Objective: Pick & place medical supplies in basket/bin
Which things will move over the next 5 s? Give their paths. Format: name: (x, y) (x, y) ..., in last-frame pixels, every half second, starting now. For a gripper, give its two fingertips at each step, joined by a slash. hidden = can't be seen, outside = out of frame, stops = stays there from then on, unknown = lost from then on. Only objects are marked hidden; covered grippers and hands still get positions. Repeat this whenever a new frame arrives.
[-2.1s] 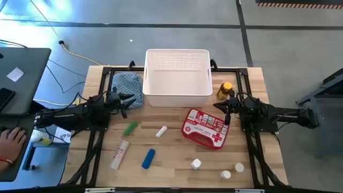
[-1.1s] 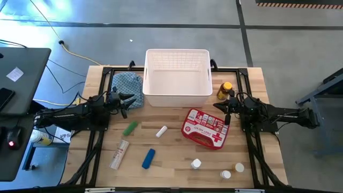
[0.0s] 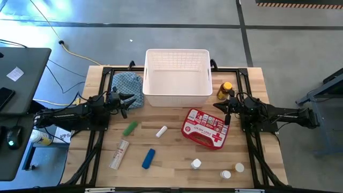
robot's left gripper: (135, 95)/(137, 100) (135, 95)/(137, 100) (134, 93)/(136, 98) (131, 89)/(131, 92) (128, 84)/(126, 84) (121, 77)/(118, 76) (125, 72)/(128, 72) (138, 66)/(143, 69) (134, 56)/(138, 58) (139, 56)/(142, 58) (139, 55)/(142, 57)
robot's right gripper: (213, 104)/(213, 104) (213, 104)/(213, 104) (213, 104)/(213, 104) (213, 105)/(213, 105) (225, 89)/(225, 89) (238, 74)/(238, 74) (242, 66)/(246, 65) (234, 77)/(242, 74) (228, 79)/(236, 79) (223, 81)/(230, 81) (224, 81)/(234, 81)

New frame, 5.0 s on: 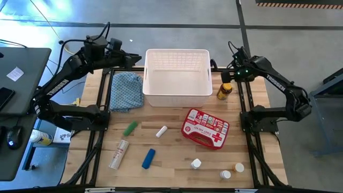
brown bottle with yellow cap: (225, 91) (225, 91) (225, 91) (224, 92) (223, 92) (223, 92) (223, 92) (222, 80) (213, 53) (205, 56) (196, 66)
robot's right gripper: (224, 81)/(234, 81) (223, 83)/(233, 83) (221, 86)/(231, 86) (220, 88)/(230, 87) (220, 88)/(230, 87) (221, 88)/(228, 87) (222, 88)/(228, 87) (225, 74)/(231, 74) (218, 47)/(225, 44) (191, 62)/(196, 57) (189, 70)/(194, 66)

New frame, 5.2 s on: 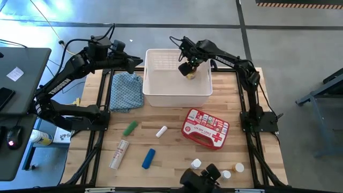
robot's right gripper: (188, 68)/(194, 64) (190, 65)/(196, 63) (189, 63)/(196, 62) (186, 64)/(193, 64) (185, 66)/(193, 65) (184, 65)/(192, 64) (181, 62)/(188, 59) (174, 68)/(178, 67) (174, 72)/(176, 72) (179, 71)/(179, 71) (183, 71)/(183, 71)

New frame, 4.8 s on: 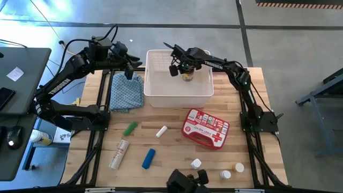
brown bottle with yellow cap: (188, 72) (190, 72) (192, 72) (193, 72) stops
robot's left gripper: (140, 59)/(143, 63) (139, 59)/(142, 64) (139, 59)/(142, 64) (138, 59)/(141, 63) (138, 59)/(141, 63) (136, 56)/(140, 60) (135, 54)/(139, 56) (136, 56)/(140, 57) (138, 59)/(141, 61) (138, 59)/(141, 61) (135, 61)/(139, 64)
robot's right gripper: (183, 71)/(183, 71) (186, 72)/(186, 72) (182, 69)/(182, 69) (187, 69)/(187, 69) (187, 70)/(187, 70) (182, 67)/(182, 67) (175, 60)/(175, 60) (171, 65)/(171, 65) (173, 61)/(173, 61) (171, 62)/(171, 62) (177, 64)/(177, 64)

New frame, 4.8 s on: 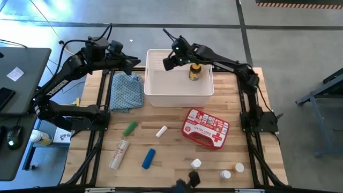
robot's left gripper: (138, 58)/(141, 61) (128, 71)/(131, 73) (123, 86)/(127, 89) (142, 94)/(146, 98) (158, 98)/(158, 103) (151, 101)/(151, 107) (149, 98)/(149, 104) (148, 93)/(149, 99) (148, 91)/(149, 96) (148, 88)/(150, 93) (150, 90)/(152, 94)
robot's right gripper: (172, 61)/(172, 61) (190, 66)/(190, 66) (206, 92)/(206, 91) (210, 111)/(210, 108) (203, 119)/(205, 115) (195, 139)/(197, 134) stops

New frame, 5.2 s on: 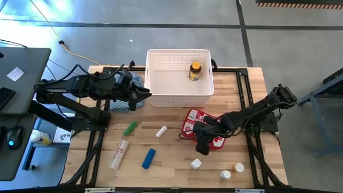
red first aid kit: (205, 129) (205, 129) (205, 129) (205, 129) (205, 129) (205, 131) (203, 135) (204, 135) (201, 122) (187, 94) (176, 71)
robot's left gripper: (150, 90)/(152, 94) (151, 93)/(153, 97) (152, 95)/(153, 100) (152, 98)/(154, 103) (152, 98)/(154, 103) (152, 98)/(154, 103) (152, 98)/(153, 103) (152, 99)/(153, 104) (152, 99)/(153, 104) (152, 98)/(153, 103) (149, 78)/(150, 84)
robot's right gripper: (196, 141)/(197, 136) (195, 144)/(197, 137) (196, 147)/(198, 140) (195, 147)/(197, 140) (196, 144)/(197, 143) (196, 146)/(197, 144) (196, 148)/(196, 147) (198, 148)/(198, 147) (197, 136)/(198, 134) (183, 113)/(183, 111) (176, 86)/(176, 84)

